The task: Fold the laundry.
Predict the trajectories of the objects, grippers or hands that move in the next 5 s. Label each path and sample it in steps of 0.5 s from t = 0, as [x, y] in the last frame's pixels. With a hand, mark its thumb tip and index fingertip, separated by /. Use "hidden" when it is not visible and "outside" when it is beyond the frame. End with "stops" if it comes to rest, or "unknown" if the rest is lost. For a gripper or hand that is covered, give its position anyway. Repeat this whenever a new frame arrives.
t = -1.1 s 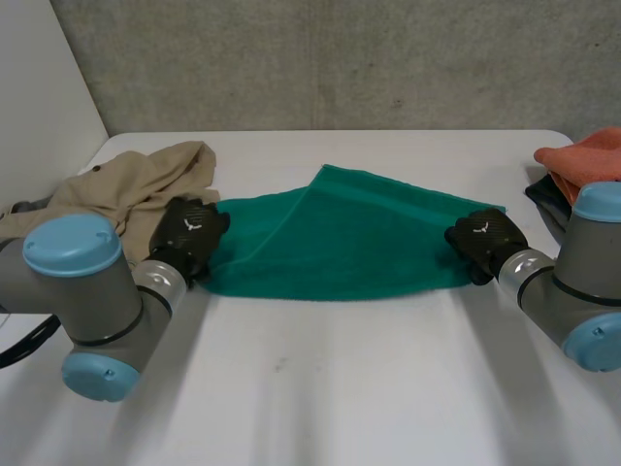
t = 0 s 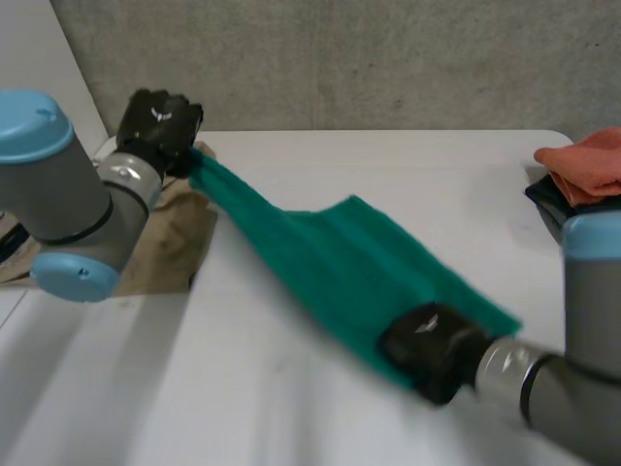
green towel: [351, 272] [319, 277] [287, 282] [296, 266] [304, 250] [312, 234] [318, 232] [347, 235] [349, 176] [336, 105] [328, 192]
left robot hand: [188, 172]/[196, 150] [183, 139]/[196, 116] [179, 107]/[195, 81] [171, 174]/[188, 148] [164, 241]/[180, 215] [156, 309]/[173, 282] [166, 294]/[180, 277] [100, 234]/[116, 217] [128, 222]/[143, 206] outside [158, 228]/[172, 206]
right robot hand: [429, 395]/[401, 366] [392, 295]/[373, 272] [356, 195]/[344, 179] [406, 213]/[394, 195] [456, 231]/[443, 212] [506, 249]/[493, 228] [513, 248]/[502, 226] [609, 237]/[588, 216] [590, 209]/[572, 188] outside [505, 219]/[492, 201]

